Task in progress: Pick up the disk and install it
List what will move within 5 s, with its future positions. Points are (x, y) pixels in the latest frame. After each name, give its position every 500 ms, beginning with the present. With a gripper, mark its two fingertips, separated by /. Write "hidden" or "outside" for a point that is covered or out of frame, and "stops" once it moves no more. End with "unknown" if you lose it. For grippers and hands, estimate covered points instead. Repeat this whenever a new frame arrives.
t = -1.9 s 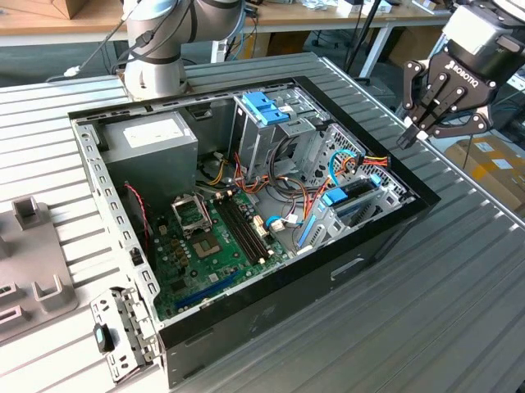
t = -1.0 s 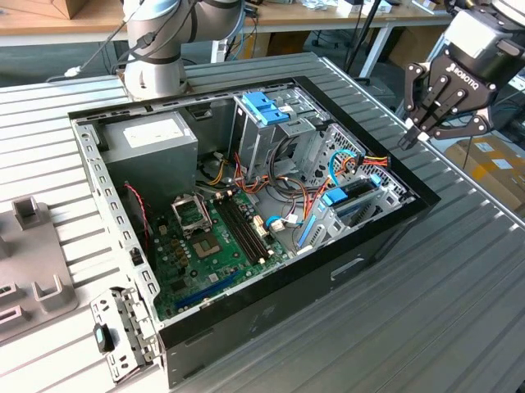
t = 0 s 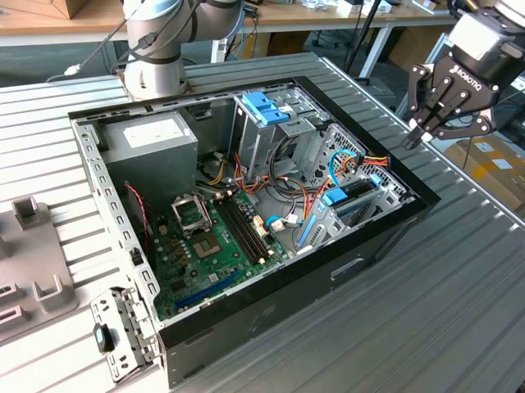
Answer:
gripper: (411, 144)/(411, 144) (412, 143)/(413, 144) (415, 143)/(415, 143) (416, 142)/(416, 143) (416, 142)/(416, 143) (416, 142)/(416, 143) (416, 142)/(417, 143) (421, 141)/(421, 141) stops

